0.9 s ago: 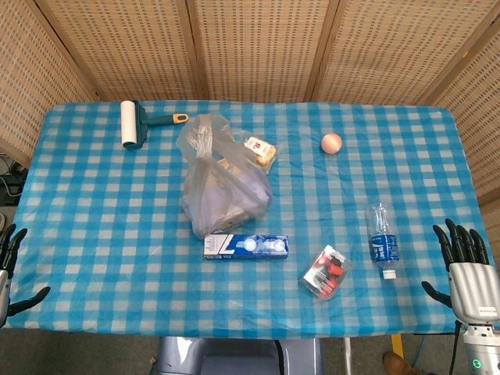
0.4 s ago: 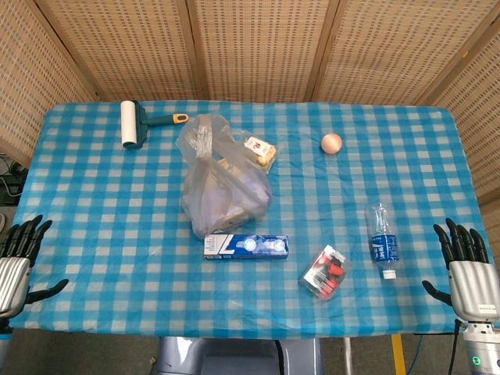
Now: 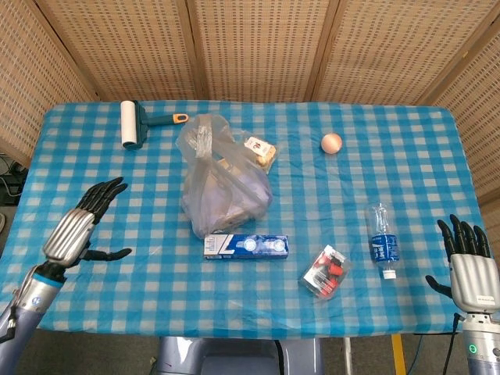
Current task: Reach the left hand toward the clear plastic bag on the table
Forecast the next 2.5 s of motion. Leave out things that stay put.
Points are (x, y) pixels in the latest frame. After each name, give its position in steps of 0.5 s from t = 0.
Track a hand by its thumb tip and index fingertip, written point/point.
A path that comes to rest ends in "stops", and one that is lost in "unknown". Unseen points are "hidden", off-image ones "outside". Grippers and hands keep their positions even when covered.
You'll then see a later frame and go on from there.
clear plastic bag with items: (223, 180) (224, 180) (227, 183) (229, 182) stops
left robot hand: (131, 250)/(127, 185) (201, 228)/(196, 159) (227, 221)/(232, 144) (251, 198)/(254, 128) (277, 189)/(283, 132) (258, 146)/(250, 150)
right robot hand: (427, 277)/(438, 220) (437, 272)/(455, 216) (440, 270)/(459, 215) (443, 270)/(462, 214) stops

